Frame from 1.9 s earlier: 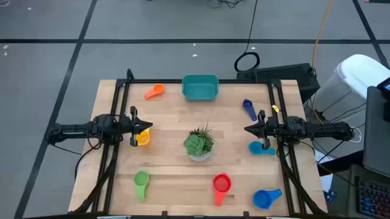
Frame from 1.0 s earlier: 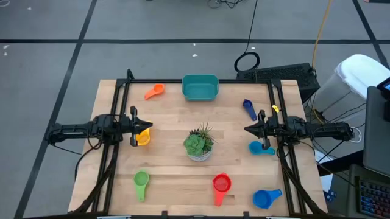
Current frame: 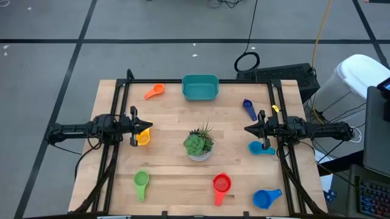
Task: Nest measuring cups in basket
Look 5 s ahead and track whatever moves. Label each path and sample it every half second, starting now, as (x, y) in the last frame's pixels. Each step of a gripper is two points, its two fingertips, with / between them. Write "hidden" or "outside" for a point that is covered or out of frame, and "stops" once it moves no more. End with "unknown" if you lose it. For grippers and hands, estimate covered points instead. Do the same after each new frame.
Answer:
robot's left gripper: (153, 124)/(153, 125) (152, 122)/(152, 123) (151, 122)/(151, 123) (142, 111)/(142, 112) (150, 104)/(150, 105) (139, 106)/(142, 113) (137, 115)/(140, 122) (144, 152)/(145, 158) (136, 167)/(137, 173) (148, 168)/(145, 173) (147, 169)/(143, 174)
robot's right gripper: (244, 130)/(244, 130) (246, 127)/(246, 127) (253, 122)/(253, 122) (255, 113)/(255, 113) (257, 110)/(257, 110) (244, 113)/(245, 110) (242, 114)/(243, 111) stops

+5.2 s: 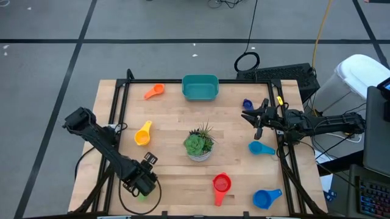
green measuring cup: (141, 184) (142, 184) (143, 181) (144, 157) (146, 133) stops
robot's left gripper: (147, 169)/(143, 174) (150, 171)/(146, 176) (145, 168)/(144, 169) (143, 151)/(143, 151) (133, 127)/(133, 127) (136, 130)/(136, 130) (133, 129)/(137, 132) (132, 129)/(137, 134) (135, 137)/(137, 139) (137, 139)/(137, 140) (134, 133)/(134, 133)

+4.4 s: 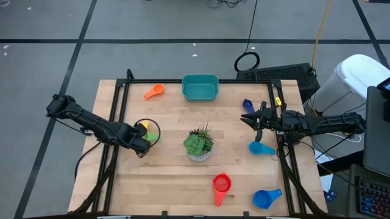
green measuring cup: (146, 136) (148, 135) (150, 133) (152, 134) (154, 136) (154, 140) (158, 144) (159, 146) (160, 146) stops
yellow measuring cup: (142, 134) (144, 134) (145, 133) (147, 133) (149, 134) (152, 138) (161, 149) (162, 153) (163, 153) stops
robot's left gripper: (136, 140)/(137, 141) (134, 132)/(134, 132) (136, 134)/(137, 134) (141, 131)/(141, 132) (146, 136)/(147, 137) (151, 140)/(152, 141) (161, 147)/(162, 148) (163, 149)/(163, 150) (168, 156)/(168, 157) (172, 160)/(172, 161) (165, 147)/(165, 148)

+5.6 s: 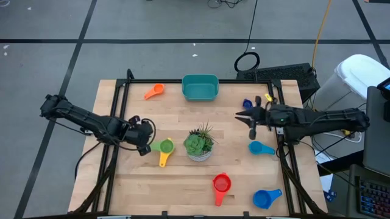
green measuring cup: (163, 146) (163, 146) (163, 146) (163, 146) (164, 147) (165, 149) (166, 151) (168, 156) (171, 163) (172, 166) (174, 168)
yellow measuring cup: (166, 151) (166, 151) (166, 151) (166, 151) (167, 151) (168, 150) (170, 149) (172, 153) (174, 159) (176, 161) (177, 163)
robot's left gripper: (150, 134)/(151, 136) (148, 132)/(151, 139) (149, 133)/(150, 138) (152, 131)/(153, 134) (152, 137)/(153, 140) (151, 145)/(151, 148) (153, 136)/(154, 139) (163, 140)/(163, 143) (163, 137)/(163, 141) (167, 153)/(166, 156) (161, 134)/(162, 137)
robot's right gripper: (235, 117)/(235, 114) (226, 130)/(226, 126) (211, 133)/(210, 131) (193, 147)/(193, 147) (184, 159)/(184, 159) (185, 159)/(185, 159) (188, 163)/(188, 163) (189, 163)/(189, 163) (190, 163)/(190, 163) (192, 152)/(192, 152) (206, 126)/(206, 126)

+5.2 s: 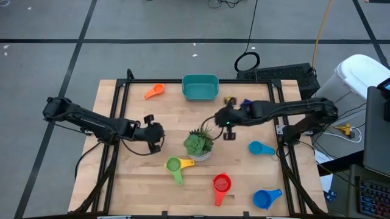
large blue measuring cup: (266, 198) (266, 198) (266, 198) (266, 198) (266, 198) (266, 198) (266, 198) (266, 198) (266, 198) (262, 197) (252, 195)
robot's left gripper: (164, 132)/(165, 135) (164, 135)/(164, 139) (160, 154)/(160, 158) (160, 147)/(160, 151) (169, 151)/(168, 155) (171, 159)/(170, 163) stops
robot's right gripper: (220, 119)/(220, 119) (231, 140)/(231, 140) (215, 156)/(215, 156) (210, 171)/(210, 171) (213, 171)/(213, 171) (232, 170)/(232, 170) (255, 192)/(255, 192) (262, 194)/(262, 191) (261, 196)/(262, 190) (262, 193)/(264, 188) (252, 192)/(252, 192)

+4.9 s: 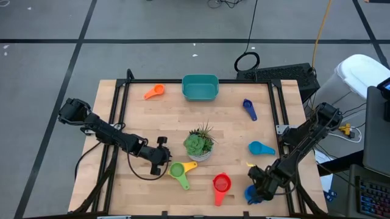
large blue measuring cup: (257, 195) (235, 194) (228, 185) (230, 181) (237, 183) (244, 173) (244, 174) (243, 173) (242, 166) (239, 161) (232, 160)
red measuring cup: (221, 187) (221, 187) (221, 187) (222, 185) (231, 187) (240, 176) (240, 178) (240, 176) (240, 170) (238, 165) (230, 164)
robot's left gripper: (172, 157)/(171, 161) (173, 151)/(173, 154) (174, 146)/(174, 150) (174, 146)/(174, 150) (174, 146)/(174, 150) (174, 145)/(174, 149) (174, 144)/(174, 148) stops
robot's right gripper: (256, 190)/(256, 190) (236, 190)/(236, 190) (230, 182)/(230, 182) (231, 177)/(231, 177) (239, 179)/(239, 179) (245, 167)/(245, 167) (245, 167)/(245, 167) (247, 172)/(247, 172) (246, 161)/(246, 161) (236, 151)/(236, 151) (230, 152)/(230, 152)

